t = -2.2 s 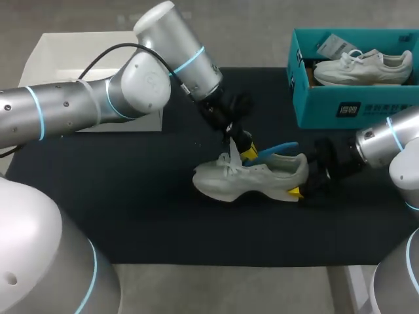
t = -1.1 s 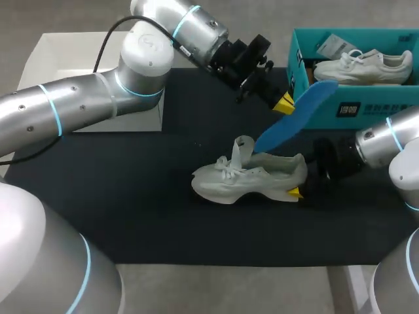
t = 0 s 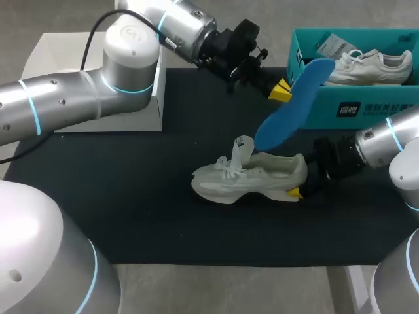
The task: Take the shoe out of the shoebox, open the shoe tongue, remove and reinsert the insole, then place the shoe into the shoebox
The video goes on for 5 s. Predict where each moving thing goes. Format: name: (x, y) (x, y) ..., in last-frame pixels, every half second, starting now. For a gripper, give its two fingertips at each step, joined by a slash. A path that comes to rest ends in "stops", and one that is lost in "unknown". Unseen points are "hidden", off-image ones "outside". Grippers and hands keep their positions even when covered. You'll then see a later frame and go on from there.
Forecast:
blue and black insole: (293, 107) (286, 89) (274, 88) (263, 99) (256, 113) (255, 116) stops
robot's left gripper: (290, 97)/(290, 97) (282, 67)/(282, 67) (261, 70)/(261, 70) (251, 77)/(251, 77) (244, 95)/(244, 95) stops
robot's right gripper: (289, 195)/(287, 174) (289, 195)/(287, 174) (289, 195)/(287, 174) (289, 195)/(287, 174) (289, 195)/(287, 174) (289, 195)/(287, 174) (289, 198)/(287, 174) (289, 193)/(290, 170) (288, 191)/(290, 169) (286, 190)/(289, 167) (286, 186)/(289, 163)

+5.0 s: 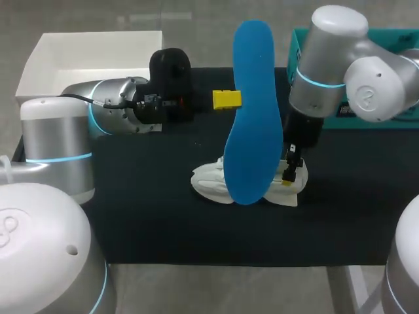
white sneaker: (249, 179) (249, 179) (249, 179) (249, 179) (249, 179) (249, 179) (249, 179) (249, 179) (249, 178) (239, 162) (232, 151)
robot's right gripper: (286, 186)/(289, 163) (292, 185)/(295, 162) (294, 182)/(294, 157) (293, 181)/(292, 157) (292, 181)/(291, 157) (292, 181)/(291, 157) (281, 168)/(280, 143) (265, 172)/(263, 149) (263, 169)/(263, 163) (256, 158)/(257, 157) (244, 152)/(245, 151)

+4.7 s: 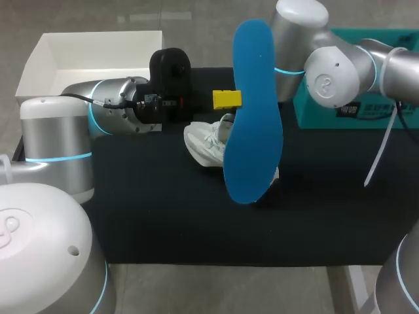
robot's right gripper: (248, 154)/(248, 153) (246, 151)/(247, 151) (242, 152)/(243, 152) (241, 155)/(243, 155) (241, 158)/(242, 158) (235, 159)/(241, 160) (233, 155)/(258, 159) (228, 139)/(253, 148) (248, 107)/(265, 131) (264, 105)/(271, 134) (284, 87)/(281, 117)

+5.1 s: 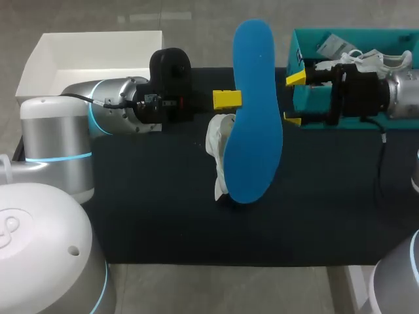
blue and black insole: (254, 117) (251, 105) (248, 93) (245, 88) (242, 90) (242, 101) (251, 107) (262, 105) (264, 109) (265, 112) (259, 117)
robot's left gripper: (241, 97)/(241, 97) (241, 97)/(241, 97) (232, 86)/(232, 86) (233, 87)/(233, 87) (227, 93)/(227, 93) (229, 95)/(229, 95) (240, 111)/(240, 111) (252, 109)/(252, 109) (258, 107)/(255, 110) (254, 94)/(232, 111) (257, 80)/(222, 90)
robot's right gripper: (286, 83)/(284, 114) (289, 75)/(286, 107) (290, 76)/(287, 107) (290, 76)/(287, 107) (290, 76)/(287, 107) (290, 76)/(287, 107) (288, 72)/(285, 102) (274, 73)/(272, 98) (273, 87)/(272, 89) (272, 90)/(272, 92) (266, 96)/(266, 97)

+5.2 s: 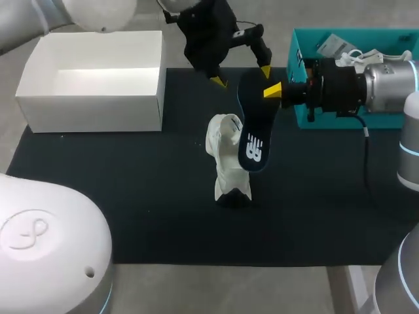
blue and black insole: (257, 118) (257, 118) (257, 117) (256, 115) (256, 116) (257, 112) (261, 97) (261, 96) (259, 96) (261, 97) (247, 98)
robot's left gripper: (266, 75)/(228, 83) (265, 79)/(225, 84) (267, 77)/(226, 82) (274, 76)/(232, 80) (263, 60)/(223, 71) (238, 49)/(207, 71) (238, 58)/(216, 83) (249, 63)/(242, 85) (255, 73)/(252, 83) (256, 80)/(255, 82) (239, 82)/(239, 83)
robot's right gripper: (264, 95)/(264, 97) (264, 96)/(264, 97) (263, 94)/(263, 96) (262, 93)/(262, 94) (263, 95)/(263, 96) (262, 92)/(262, 94) (268, 76)/(268, 78) (268, 74)/(268, 76) (266, 74)/(266, 76) (266, 72)/(266, 76) (282, 93)/(288, 118)

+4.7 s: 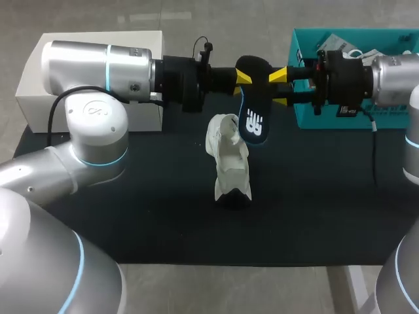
blue and black insole: (255, 99) (242, 97) (236, 90) (235, 91) (233, 92) (232, 94) (230, 94) (230, 94) (230, 94) (208, 114) (203, 120)
robot's left gripper: (251, 83)/(251, 84) (237, 82)/(237, 83) (229, 77)/(229, 79) (221, 75)/(221, 77) (222, 80)/(222, 81) (222, 81)/(222, 82) (221, 81)/(221, 83) (221, 81)/(221, 83) (221, 82)/(221, 83) (202, 105)/(202, 106) (197, 103)/(197, 105)
robot's right gripper: (269, 79)/(269, 93) (287, 105)/(298, 132) (283, 132)/(301, 155) (285, 143)/(306, 161) (298, 131)/(314, 150) (289, 128)/(305, 147) stops

